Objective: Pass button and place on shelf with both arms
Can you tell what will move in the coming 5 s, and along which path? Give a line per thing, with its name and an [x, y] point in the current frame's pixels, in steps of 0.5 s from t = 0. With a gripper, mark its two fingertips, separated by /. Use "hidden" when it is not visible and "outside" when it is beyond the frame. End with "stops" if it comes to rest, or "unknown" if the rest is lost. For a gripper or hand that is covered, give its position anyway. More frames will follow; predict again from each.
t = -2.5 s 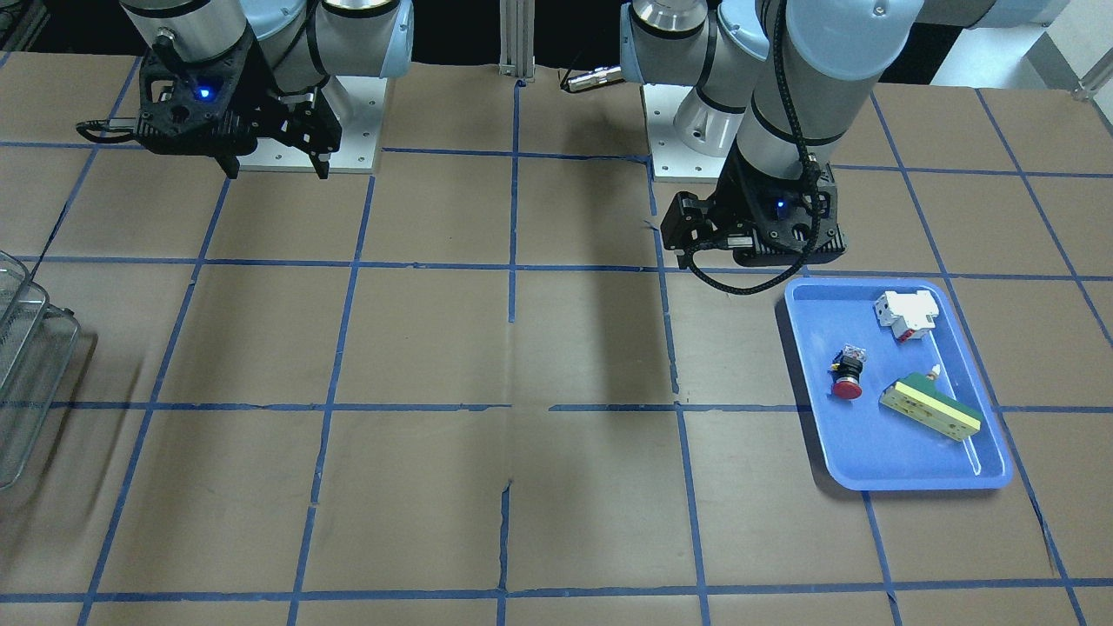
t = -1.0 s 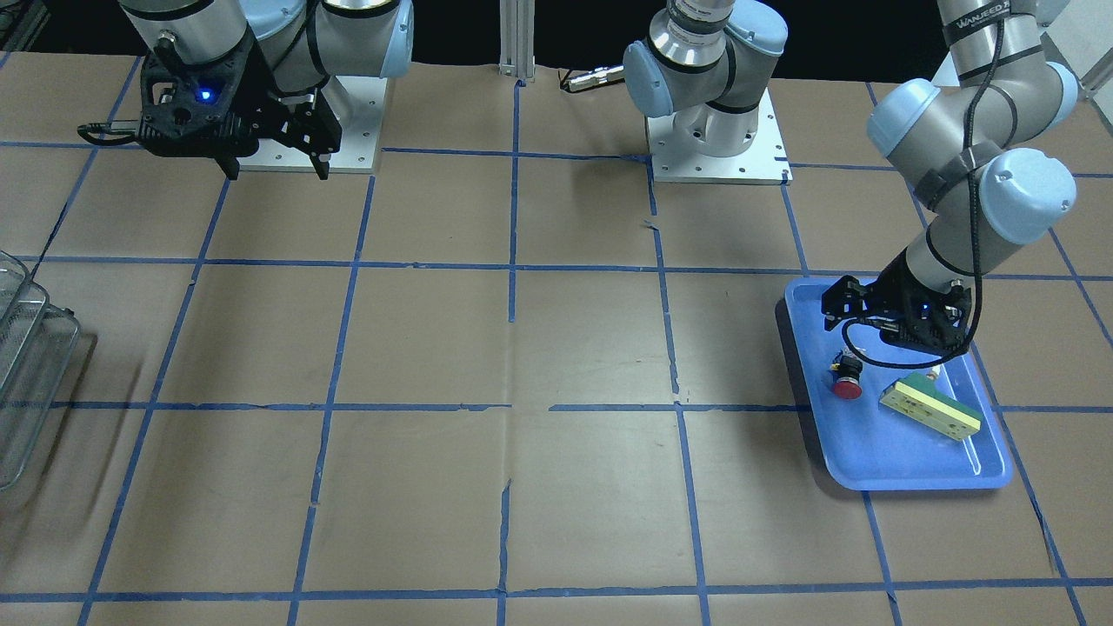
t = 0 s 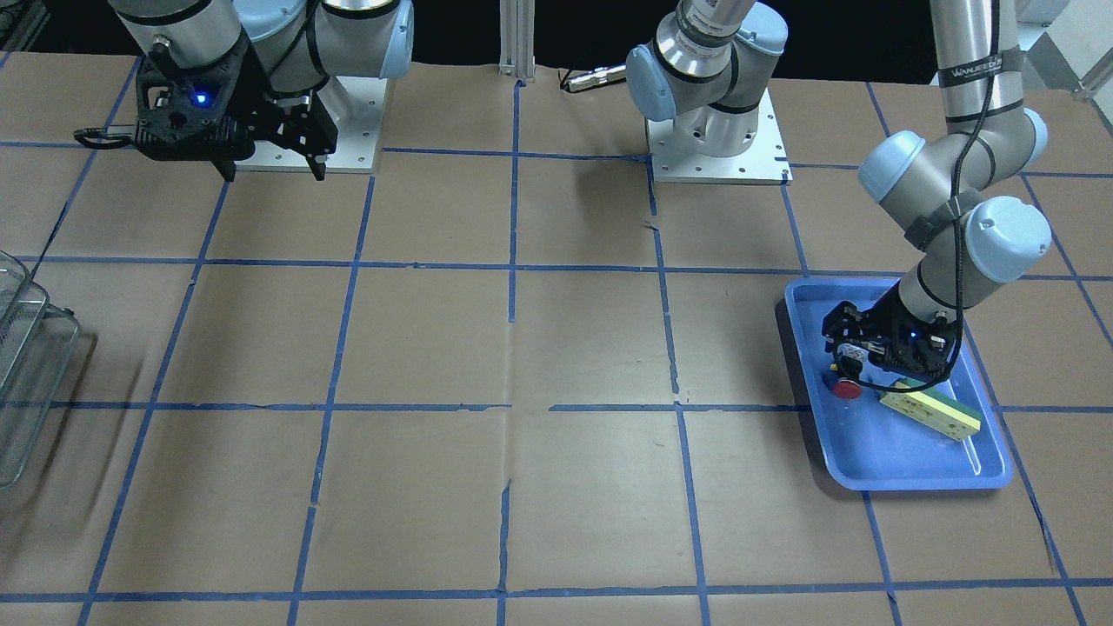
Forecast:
red-capped push button: [847, 372] [855, 375] [862, 378] [825, 382] [749, 387] [670, 387] [567, 334] [485, 295] [442, 280] [426, 274] [411, 268]
robot's left gripper: [881, 366]/[828, 349] [870, 369]/[825, 352] [865, 369]/[841, 359] [871, 391]/[846, 377] [799, 415]/[777, 393] [690, 398]/[680, 371] [577, 348]/[577, 319] [499, 309]/[502, 281] [456, 301]/[459, 271] [439, 293]/[442, 264] [431, 290]/[434, 261]
robot's right gripper: [318, 176]/[236, 176] [321, 179]/[245, 211] [338, 222]/[275, 274] [336, 240]/[277, 297] [334, 244]/[278, 303] [320, 258]/[271, 324] [323, 262]/[286, 332] [331, 250]/[298, 323] [360, 241]/[331, 315] [373, 227]/[345, 300] [383, 215]/[355, 290]

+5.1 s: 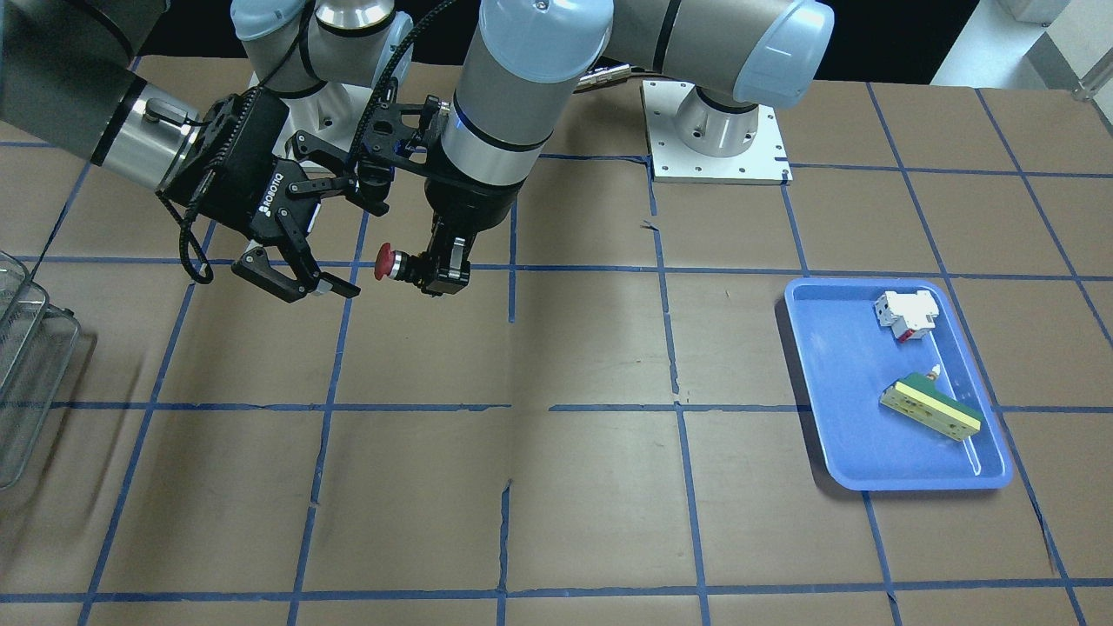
red-capped push button: [409, 268] [404, 263] [399, 258] [394, 254] [393, 255] [380, 267] [283, 289] [111, 320] hidden hidden hidden
robot's left gripper: [431, 289]/[434, 260] [420, 279]/[424, 250] [416, 277]/[420, 248] [415, 275]/[419, 246] [413, 274]/[417, 245] [416, 285]/[421, 222] [562, 308]/[533, 241] [743, 300]/[667, 256] [792, 262]/[710, 240] [787, 250]/[709, 233] [810, 248]/[731, 237]
robot's right gripper: [383, 215]/[356, 289] [388, 220]/[362, 294] [394, 223]/[370, 293] [397, 236]/[381, 282] [395, 245]/[383, 278] [393, 247]/[382, 280] [306, 281]/[291, 310] [115, 322]/[88, 350] outside outside outside

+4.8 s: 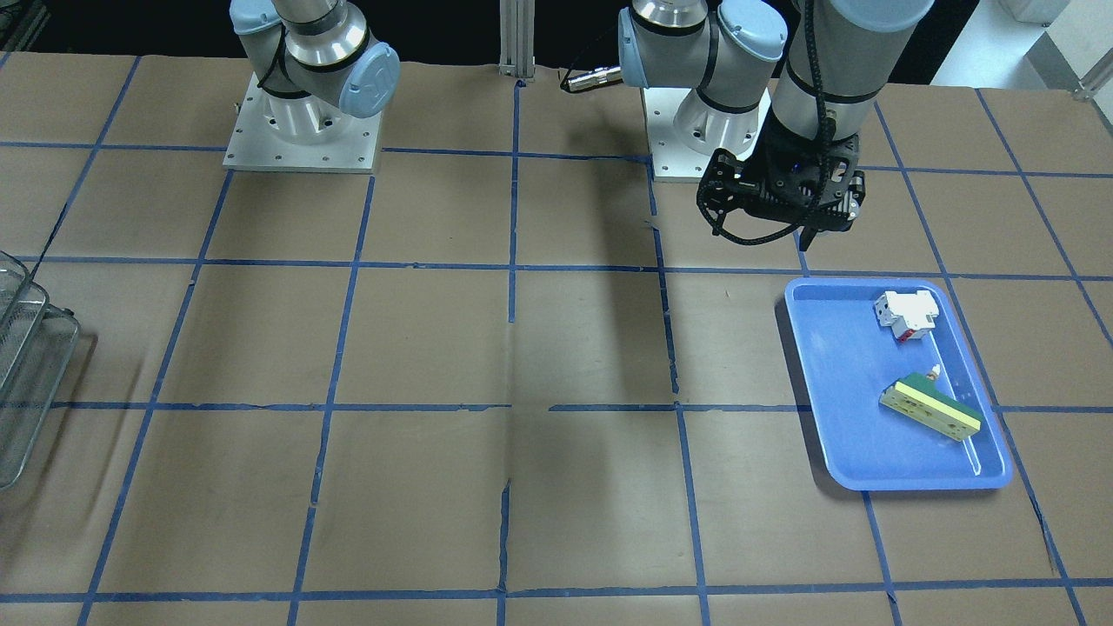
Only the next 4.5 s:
robot's right gripper: outside outside outside outside outside [6, 213]/outside [164, 197]/[73, 206] [299, 191]/[213, 188] [319, 182]/[235, 179] [307, 183]/[224, 178]

